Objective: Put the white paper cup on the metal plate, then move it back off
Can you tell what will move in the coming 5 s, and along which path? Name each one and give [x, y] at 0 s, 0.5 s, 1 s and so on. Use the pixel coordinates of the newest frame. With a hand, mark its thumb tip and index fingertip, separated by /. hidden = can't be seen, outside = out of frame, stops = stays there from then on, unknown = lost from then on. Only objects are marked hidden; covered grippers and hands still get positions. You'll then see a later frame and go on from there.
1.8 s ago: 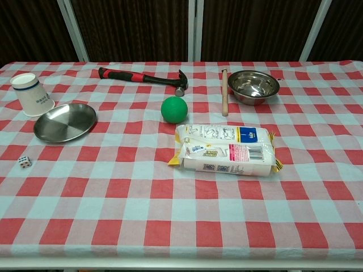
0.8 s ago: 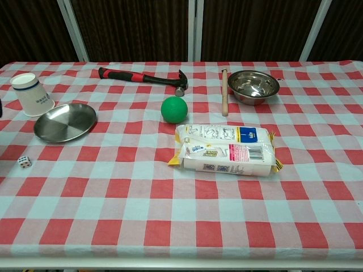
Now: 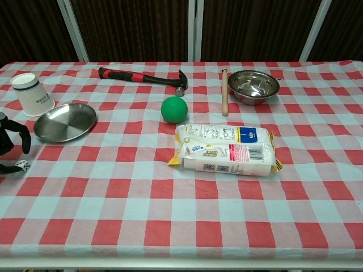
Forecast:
white die: [23, 166] [23, 167] [36, 137] [56, 125] [65, 125] [65, 125] [65, 125] [65, 125] [65, 125] hidden hidden
white paper cup: [32, 95] [32, 95] [32, 95] [32, 95] [32, 95] [32, 95] [32, 95] [34, 89] [50, 95] [61, 109] [62, 115]
black five-fingered robot hand: [20, 169]/[26, 152] [22, 173]/[26, 160] [37, 142]/[39, 131] [47, 124]/[52, 107] outside [15, 94]/[11, 74] [24, 92]/[20, 75] [31, 86]/[26, 68] [44, 94]/[44, 72] [55, 109]/[58, 85] [57, 115]/[60, 92]

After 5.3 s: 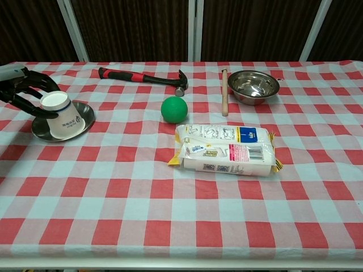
white paper cup: [62, 116] [51, 105] [57, 113] [51, 109] [57, 115] [54, 114] [56, 118] [52, 115] [52, 116] [44, 95] [44, 85]
round metal plate: [63, 121] [61, 120] [64, 122] [60, 122] [65, 128] [62, 128] [61, 128] [58, 127] stops
black five-fingered robot hand: [57, 116]/[60, 92] [47, 104]/[45, 83] [52, 113]/[53, 90] [46, 109]/[47, 87] [51, 115]/[53, 92] [48, 114]/[50, 91] [50, 118]/[53, 95] [46, 115]/[48, 92] [47, 116]/[49, 93] [39, 95]/[37, 72] [39, 80]/[34, 61]

